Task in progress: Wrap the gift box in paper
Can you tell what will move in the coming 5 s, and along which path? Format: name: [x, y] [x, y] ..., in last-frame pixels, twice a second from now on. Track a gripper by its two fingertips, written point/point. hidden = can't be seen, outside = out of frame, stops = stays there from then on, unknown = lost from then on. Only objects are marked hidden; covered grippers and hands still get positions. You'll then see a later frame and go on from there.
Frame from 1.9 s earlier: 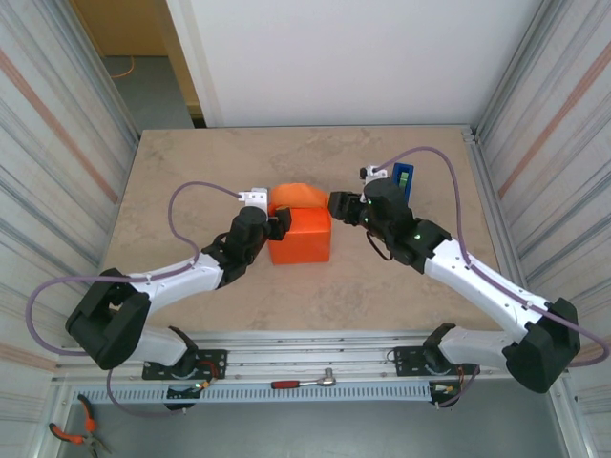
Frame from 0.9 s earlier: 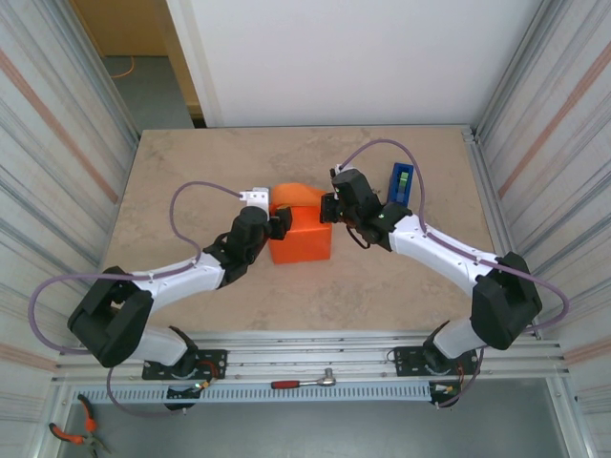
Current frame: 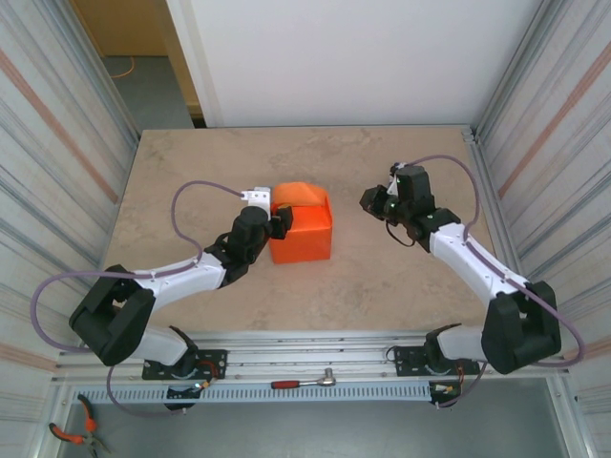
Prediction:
gift box in orange wrapping paper: [301, 223] [301, 223] [299, 225] [297, 226] [293, 226] stops
robot's left gripper: [268, 205]/[286, 206] [268, 205]/[286, 206] [268, 205]/[286, 207] [268, 205]/[286, 207] [256, 204]/[278, 205] [239, 193]/[244, 192] [263, 207]/[267, 206] [275, 215]/[279, 215] [277, 217]/[286, 218] [278, 213]/[291, 213] [278, 212]/[292, 214]
robot's right gripper: [362, 198]/[363, 198] [330, 207]/[330, 208] [319, 206]/[320, 206] [315, 212]/[315, 212] [306, 216]/[307, 216] stops

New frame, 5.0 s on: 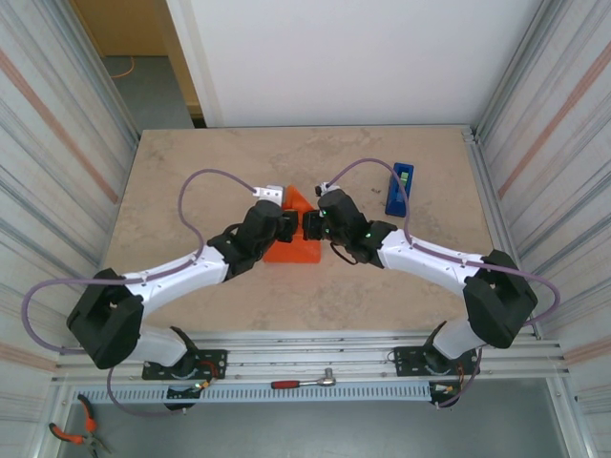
robot's left gripper: [278, 212]/[292, 214] [279, 213]/[293, 215] [279, 213]/[293, 215] [278, 212]/[292, 215] [278, 213]/[292, 215] [278, 213]/[292, 215] [278, 213]/[291, 215] [278, 212]/[291, 214] [261, 205]/[277, 206] [259, 181]/[270, 180] [276, 200]/[282, 199]
robot's right gripper: [305, 219]/[305, 219] [310, 222]/[311, 222] [311, 226]/[312, 226] [337, 192]/[338, 193] [298, 194]/[299, 194] [293, 204]/[293, 204] [295, 204]/[296, 204] [300, 209]/[301, 209] stops

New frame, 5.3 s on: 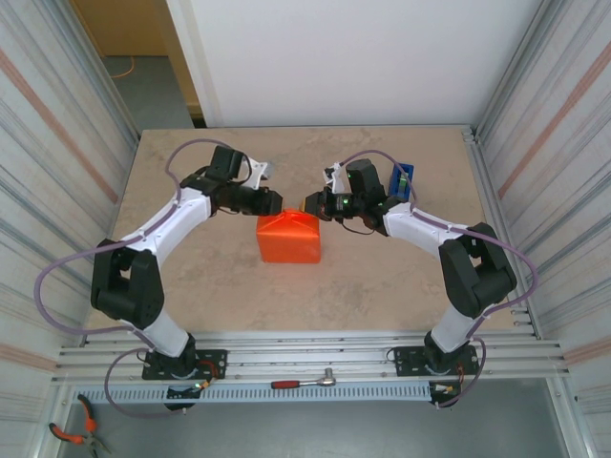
robot's left gripper: [278, 207]/[284, 207] [279, 215]/[285, 216] [281, 219]/[286, 221] [280, 220]/[284, 222] [273, 207]/[279, 208] [284, 225]/[287, 226] [280, 228]/[283, 229] [280, 227]/[283, 228] [278, 224]/[280, 225] [282, 218]/[285, 219] [280, 229]/[282, 230]
robot's right gripper: [300, 208]/[300, 209] [300, 208]/[300, 208] [298, 198]/[298, 199] [290, 222]/[290, 222] [292, 226]/[292, 226] [293, 223]/[294, 224] [297, 216]/[297, 216] [292, 225]/[292, 225] [293, 230]/[293, 230] [293, 230]/[293, 231] [297, 226]/[298, 227]

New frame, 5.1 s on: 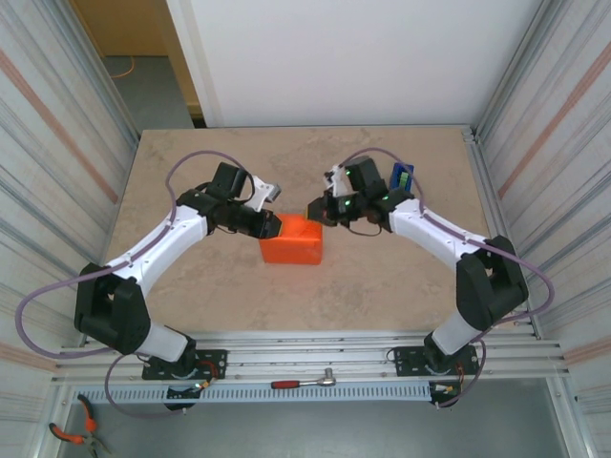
robot's right gripper: [305, 215]/[305, 216] [409, 161]/[413, 171] [414, 181]/[417, 191] [405, 188]/[408, 197] [403, 192]/[405, 198] [403, 190]/[404, 196] [402, 191]/[403, 194] [402, 191]/[403, 193] [402, 191]/[402, 191] [398, 184]/[399, 184] [398, 196]/[398, 196]

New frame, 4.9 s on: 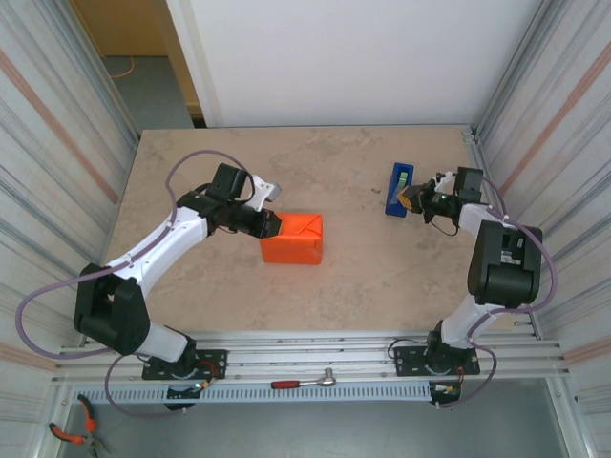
robot's left gripper: [280, 228]/[282, 229] [280, 228]/[282, 229] [280, 228]/[282, 229] [280, 228]/[282, 229] [280, 228]/[282, 229] [280, 228]/[282, 229] [280, 228]/[282, 229] [280, 228]/[282, 229] [281, 228]/[282, 229] [282, 228]/[284, 228] [292, 217]/[293, 217]
robot's right gripper: [398, 194]/[398, 195] [399, 205]/[399, 206] [397, 213]/[397, 213] [388, 216]/[388, 216] [372, 201]/[372, 201] [309, 215]/[309, 216] [294, 222]/[294, 222] [293, 223]/[294, 223] [296, 227]/[297, 227] stops

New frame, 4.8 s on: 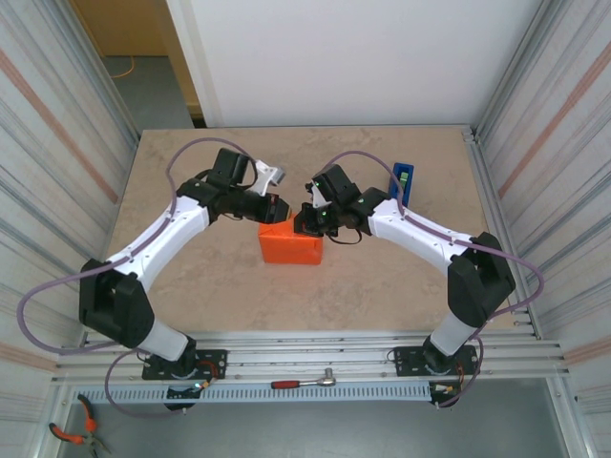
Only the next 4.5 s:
robot's left gripper: [290, 214]/[291, 214] [293, 218]/[294, 218] [290, 217]/[291, 217] [283, 233]/[285, 233] stops
robot's right gripper: [295, 230]/[296, 230] [295, 230]/[296, 230] [295, 230]/[296, 230] [295, 230]/[296, 230] [292, 229]/[296, 229] [289, 230]/[295, 231] [287, 231]/[296, 231] [287, 232]/[298, 231] [296, 214]/[296, 214] [290, 231]/[290, 231]

